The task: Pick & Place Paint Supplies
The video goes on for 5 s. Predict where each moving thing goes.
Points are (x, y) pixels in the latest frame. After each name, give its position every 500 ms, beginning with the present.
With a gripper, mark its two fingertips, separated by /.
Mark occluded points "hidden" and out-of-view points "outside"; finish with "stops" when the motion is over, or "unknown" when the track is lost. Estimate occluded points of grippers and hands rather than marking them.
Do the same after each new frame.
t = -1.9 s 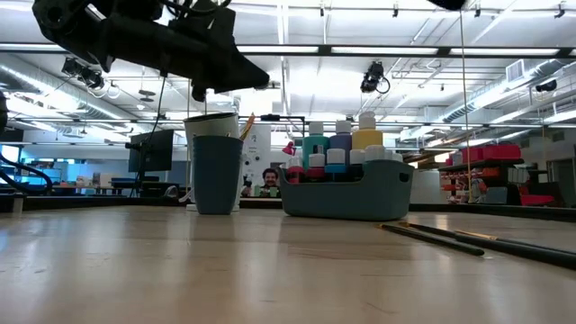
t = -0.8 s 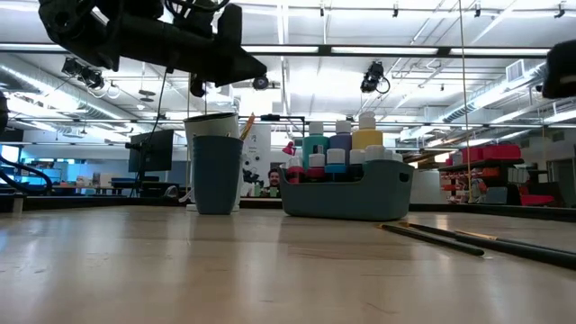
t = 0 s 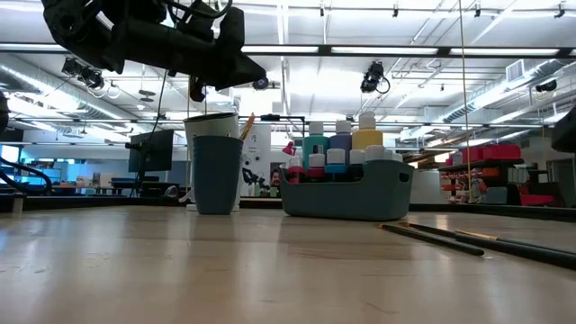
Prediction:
small thin paintbrush: hidden hidden hidden (345, 95) (305, 89) (267, 81) (252, 65) (239, 46) (225, 34) (197, 73) (223, 72)
robot's left gripper: (262, 75)/(265, 71) (259, 78)/(263, 75) (272, 60)/(274, 56) (283, 69)/(283, 57) (272, 98)/(274, 63) (274, 97)/(277, 63) (279, 83)/(279, 79) (279, 69)/(279, 66) (242, 25)/(242, 23) (213, 54)/(213, 53) (235, 65)/(235, 64)
robot's right gripper: outside outside outside (405, 98)/(405, 98) (299, 77)/(299, 77) (290, 75)/(290, 75) (286, 68)/(286, 68) (284, 47)/(282, 38) stops

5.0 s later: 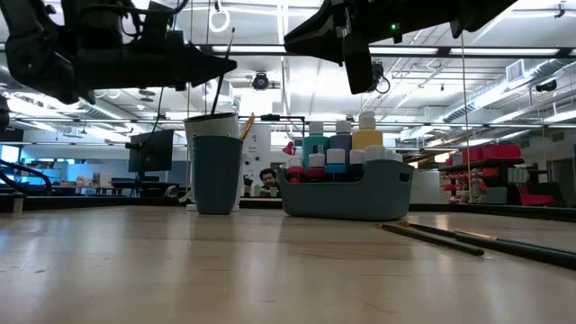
small thin paintbrush: (223, 72) (228, 101) (219, 156) (216, 168) stops
robot's left gripper: (235, 65)/(235, 64) (243, 99)/(243, 99) (239, 104)/(242, 104) (238, 96)/(242, 94) (239, 75)/(242, 73) (239, 78)/(242, 74) (244, 88)/(245, 83) (243, 90)/(245, 86) (241, 94)/(243, 90) stops
robot's right gripper: (285, 47)/(285, 41) (285, 47)/(285, 41) (285, 47)/(285, 41) (285, 46)/(285, 40) (283, 39)/(283, 31) (293, 56)/(295, 56) (327, 79)/(328, 80) (384, 116)/(382, 120) (423, 172)/(425, 183) (396, 216)/(404, 222) (408, 221)/(413, 224)

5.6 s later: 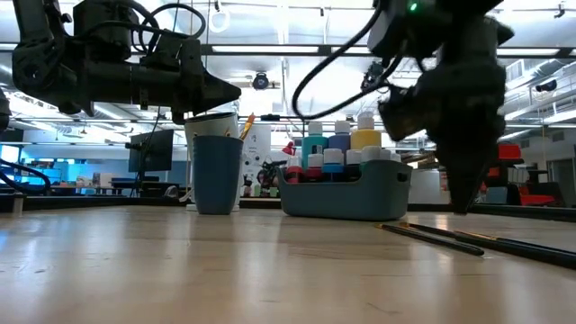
black paintbrush with long gold ferrule: (522, 243) (522, 243) (522, 243) (522, 243) (522, 243) (522, 243) (529, 242) (541, 241) (552, 240) (451, 166) (321, 74)
slim black paintbrush: (452, 234) (447, 234) (440, 234) (441, 235) (455, 235) stops
robot's left gripper: (239, 95)/(241, 92) (240, 94)/(242, 91) (240, 94)/(242, 91) (240, 94)/(242, 91) (240, 95)/(242, 91) (240, 95)/(242, 91) (243, 92)/(244, 87) (243, 91)/(244, 86) (243, 91)/(244, 86) (243, 87)/(244, 82) (240, 54)/(240, 49)
robot's right gripper: (459, 206)/(461, 211) (421, 219)/(427, 223) (407, 235)/(411, 236) (372, 213)/(377, 216) (399, 220)/(401, 219) (467, 191)/(463, 191) (479, 208)/(469, 212) (523, 242)/(509, 237) (511, 241)/(504, 238) (489, 197)/(489, 197) (302, 25)/(302, 25)

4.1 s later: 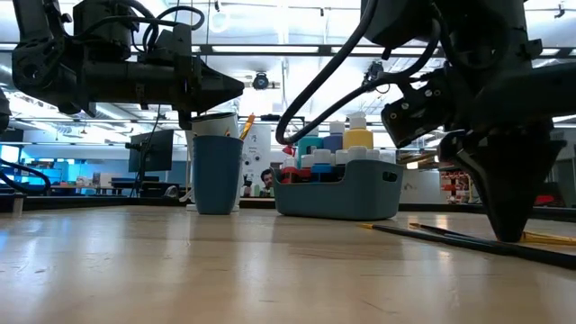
black paintbrush with long gold ferrule: (554, 239) (425, 148) (295, 56) (232, 70) (229, 133) (227, 143) (225, 153) (223, 161) stops
robot's left gripper: (243, 91)/(244, 86) (242, 79)/(243, 73) (235, 42)/(236, 37) (212, 5)/(212, 1) (206, 15)/(206, 10) (209, 28)/(209, 24) (210, 44)/(210, 38) stops
robot's right gripper: (505, 240)/(502, 239) (460, 166)/(460, 166) (283, 9)/(283, 9) (232, 15)/(232, 15) (227, 84)/(227, 84) (223, 81)/(229, 83) (222, 49)/(228, 56) (320, 112)/(321, 127) (367, 164)/(369, 173) (434, 190)/(431, 193) (431, 224)/(434, 226)

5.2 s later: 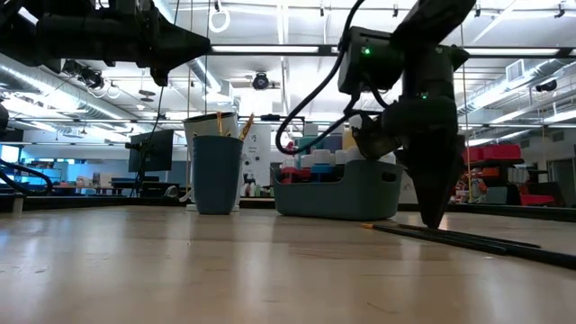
slim black paintbrush: (459, 234) (457, 230) (455, 226) (455, 233) (455, 235) (455, 235) (465, 231) (462, 227) (428, 211) (340, 166) (265, 94)
robot's right gripper: (427, 225)/(431, 228) (383, 211)/(389, 216) (377, 223)/(380, 224) (380, 216)/(380, 216) (386, 201)/(386, 202) (380, 212)/(380, 210) (388, 228)/(387, 225) (387, 236)/(387, 235) (359, 191)/(359, 191) (303, 149)/(303, 149) (249, 47)/(249, 47)

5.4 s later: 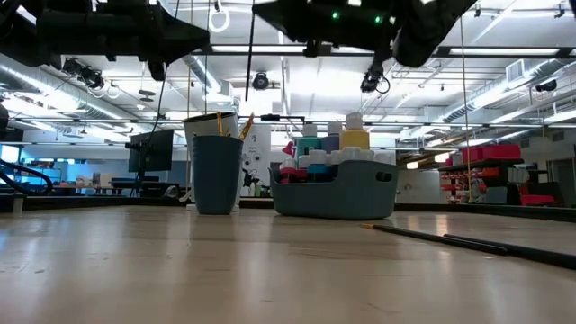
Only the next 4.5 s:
slim black paintbrush: (250, 47) (234, 92) (228, 133) (217, 157) (208, 163) stops
black paintbrush with orange tip: (435, 238) (435, 238) (435, 238) (435, 238) (435, 238) (435, 238) (435, 238) (435, 238) (450, 226) (399, 212)
robot's left gripper: (210, 41)/(210, 36) (206, 24)/(207, 19) (208, 29)/(208, 24) (209, 41)/(210, 36) (210, 43)/(210, 39) stops
robot's right gripper: (255, 7)/(255, 7) (232, 45)/(232, 45) (226, 88)/(226, 89) (212, 76)/(218, 83) (238, 58)/(243, 69) (344, 142)/(344, 155) (369, 204)/(371, 209) (360, 219)/(365, 221) (366, 228)/(367, 228) (330, 208)/(330, 208)

